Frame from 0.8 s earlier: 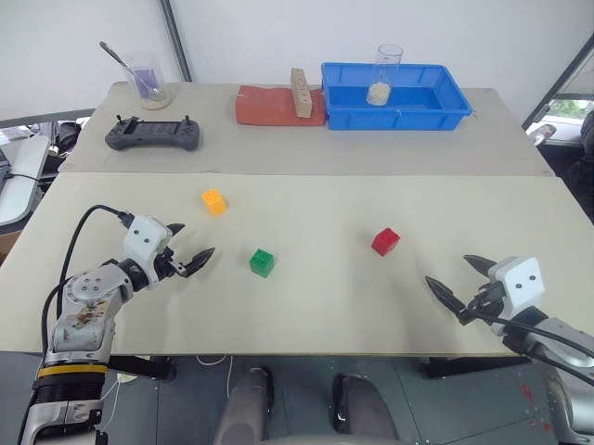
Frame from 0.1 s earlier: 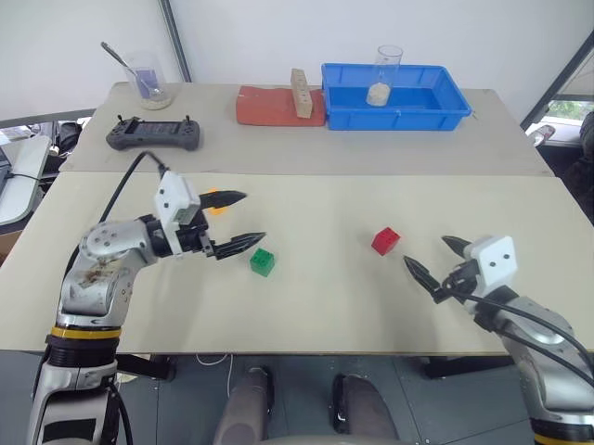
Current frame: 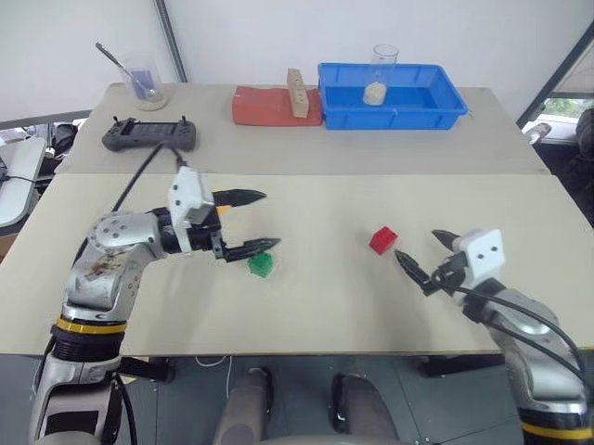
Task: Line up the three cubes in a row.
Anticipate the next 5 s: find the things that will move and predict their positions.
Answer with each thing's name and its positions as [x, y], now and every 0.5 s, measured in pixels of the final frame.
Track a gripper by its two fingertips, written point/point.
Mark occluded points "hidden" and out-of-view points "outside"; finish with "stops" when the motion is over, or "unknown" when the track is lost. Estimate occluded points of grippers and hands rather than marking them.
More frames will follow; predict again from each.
red cube: [384, 241] [384, 241] [380, 239] [347, 261] [329, 274] stops
green cube: [261, 262] [261, 262] [261, 262] [261, 262] [261, 262] [261, 262] [261, 262] [267, 256] [285, 265] [293, 274] [292, 275]
left gripper: [267, 195]/[281, 239] [293, 214]/[303, 261] [290, 219]/[299, 266] [267, 238]/[279, 285] [246, 246]/[263, 289] [232, 246]/[261, 276] [244, 252]/[267, 269] [257, 249]/[273, 264] [279, 256]/[287, 273] [291, 262]/[293, 288] [267, 243]/[274, 278]
right gripper: [432, 231]/[394, 248] [399, 235]/[367, 248] [386, 231]/[369, 242] [348, 248]/[342, 266] [327, 253]/[329, 281] [336, 239]/[335, 283] [339, 243]/[335, 290] [344, 245]/[339, 291] [351, 245]/[344, 291] [355, 245]/[347, 290] [344, 227]/[334, 273]

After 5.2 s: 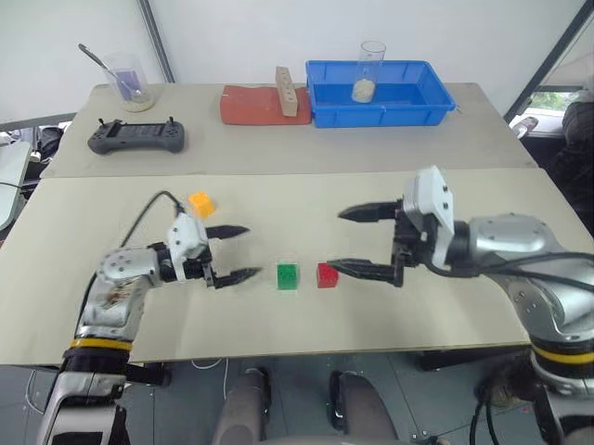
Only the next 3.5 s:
yellow cube: [212, 202] [212, 202] [212, 202] [211, 199] [209, 197] [235, 201] [254, 263] [245, 277]
left gripper: [251, 230]/[263, 268] [176, 219]/[214, 228] [188, 213]/[230, 213] [196, 205]/[224, 204] [200, 198]/[219, 197] [226, 200]/[241, 210] [248, 254]/[255, 274] [239, 267]/[244, 287]
right gripper: [337, 215]/[326, 262] [306, 191]/[291, 236] [317, 197]/[302, 239] [322, 193]/[305, 237] [326, 191]/[308, 235] [337, 195]/[321, 240] [341, 208]/[326, 251] [343, 215]/[330, 259]

